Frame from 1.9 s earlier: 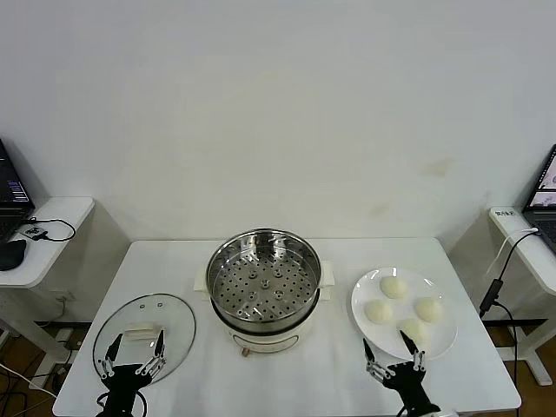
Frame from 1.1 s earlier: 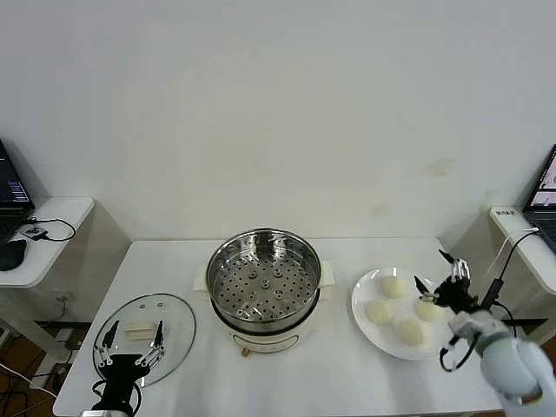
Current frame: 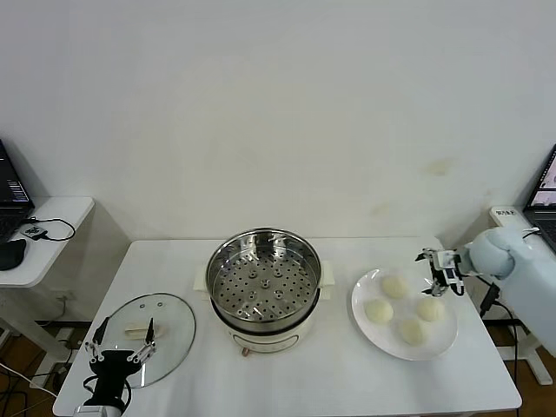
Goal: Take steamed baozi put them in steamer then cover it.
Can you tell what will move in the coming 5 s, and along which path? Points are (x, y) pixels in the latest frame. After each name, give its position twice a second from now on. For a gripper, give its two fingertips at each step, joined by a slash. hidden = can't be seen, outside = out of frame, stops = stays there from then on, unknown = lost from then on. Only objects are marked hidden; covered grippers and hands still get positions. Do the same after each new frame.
white baozi: (394, 287) (394, 287) (394, 286) (394, 284) (396, 279) (382, 235) (308, 215) (264, 242) (261, 250) stops
robot's right gripper: (415, 264)/(420, 294) (394, 270)/(400, 298) (391, 275)/(397, 300) (393, 278)/(398, 299) (397, 270)/(401, 290) (375, 221)/(380, 243) (298, 208)/(308, 229) (257, 238)/(274, 253) (253, 247)/(272, 258) (251, 246)/(278, 259) (266, 219)/(291, 241)

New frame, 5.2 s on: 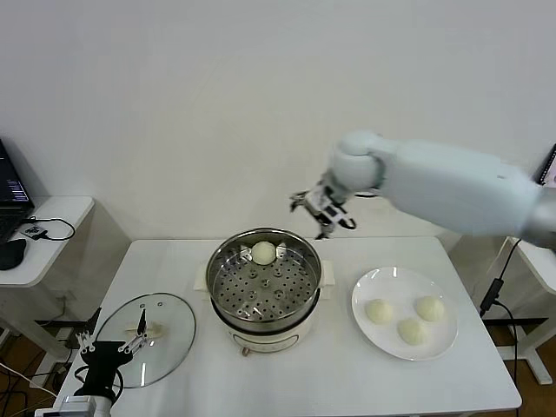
white baozi: (379, 311) (379, 311) (379, 311) (379, 311) (379, 310) (378, 305) (365, 255) (312, 234) (261, 251) (239, 268) (235, 274)
robot's right gripper: (300, 215)/(321, 242) (373, 245)/(387, 276) (383, 280)/(395, 311) (380, 296)/(391, 326) (375, 299)/(383, 324) (377, 297)/(383, 316) (374, 245)/(378, 266) (308, 220)/(311, 243) (259, 243)/(262, 265) (238, 263)/(240, 285) (236, 262)/(239, 290)

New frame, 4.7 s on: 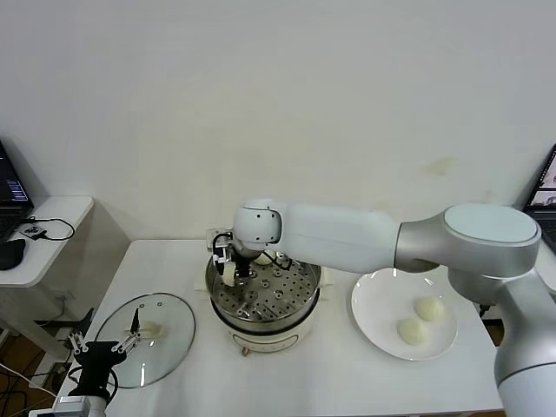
white baozi: (413, 331) (413, 331) (413, 331) (413, 331) (413, 331) (413, 331) (414, 330) (411, 327) (398, 285) (374, 244) (301, 232)
robot's right gripper: (235, 265)/(237, 287) (238, 256)/(241, 288) (292, 237)/(302, 269) (375, 258)/(389, 291) (413, 301)/(426, 335) (416, 316)/(428, 349) (413, 317)/(423, 347) (409, 317)/(417, 342) (408, 294)/(414, 318) (379, 232)/(384, 256) (301, 219)/(311, 243)

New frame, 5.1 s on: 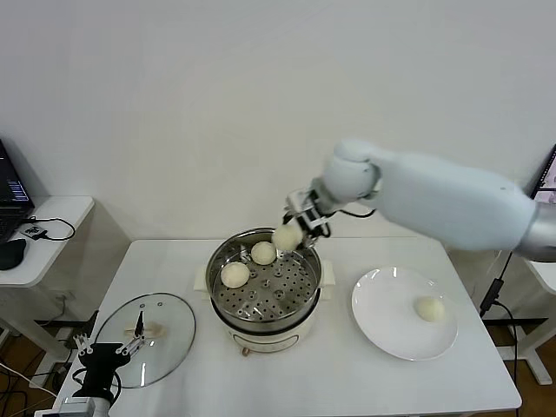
white baozi: (287, 237) (265, 279) (259, 298) stops
white baozi: (429, 308) (429, 308) (429, 308) (429, 308) (429, 308) (429, 308) (429, 308) (429, 308) (430, 304) (430, 299) (418, 277)
robot's right gripper: (288, 226)/(299, 250) (260, 269)/(279, 288) (250, 291)/(273, 306) (245, 282)/(276, 301) (299, 236)/(321, 265) (393, 247)/(405, 280) (437, 282)/(446, 314) (443, 295)/(450, 326) (433, 297)/(438, 325) (431, 299)/(434, 321) (428, 276)/(431, 298)

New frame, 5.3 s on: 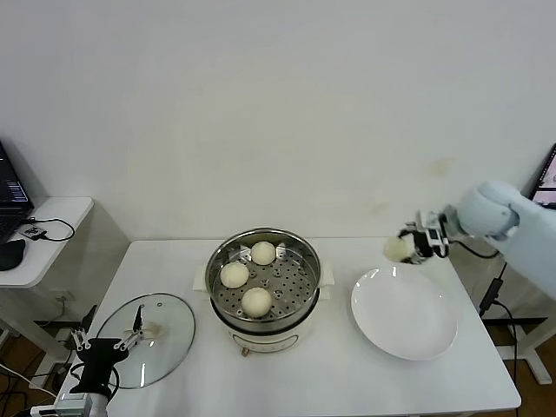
white baozi: (398, 248) (350, 255) (302, 262) (283, 267) (284, 271) (285, 274) stops
robot's left gripper: (93, 306)/(137, 307) (93, 307)/(137, 307) (85, 307)/(130, 307) (79, 309)/(124, 308) (78, 309)/(123, 308) (75, 307)/(121, 306) (68, 303)/(114, 303) (51, 302)/(93, 312) (68, 323)/(87, 344) (94, 322)/(105, 344) (111, 310)/(119, 331)
robot's right gripper: (404, 245)/(407, 268) (336, 222)/(338, 247) (293, 246)/(295, 270) (286, 261)/(288, 285) (287, 257)/(290, 288) (293, 237)/(291, 270) (318, 210)/(298, 239) (392, 228)/(358, 241) (441, 265)/(404, 270) (448, 281)/(409, 283) (448, 286)/(409, 288)

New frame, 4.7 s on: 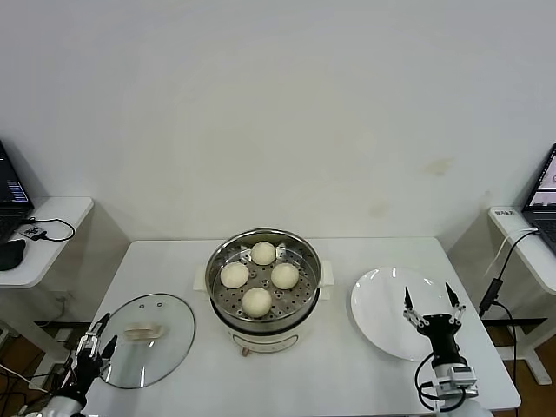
glass lid with cream handle: (144, 340) (145, 338) (146, 337) (146, 336) (146, 336) (149, 334) (150, 328) (144, 330) (126, 322) (106, 298) (149, 279)
robot's left gripper: (104, 318)/(113, 339) (116, 307)/(124, 329) (123, 308)/(131, 330) (129, 304)/(137, 326) (133, 300)/(142, 322) (136, 294)/(146, 315) (143, 298)/(149, 309) (145, 306)/(146, 308) (130, 303)/(131, 304) (91, 277)/(92, 278) (123, 240)/(124, 242)
robot's right gripper: (448, 284)/(410, 286) (446, 287)/(408, 289) (444, 288)/(406, 290) (439, 288)/(401, 290) (435, 289)/(397, 291) (430, 290)/(392, 293) (426, 290)/(389, 294) (426, 291)/(389, 294) (423, 289)/(386, 293) (419, 289)/(382, 293) (415, 293)/(378, 298)

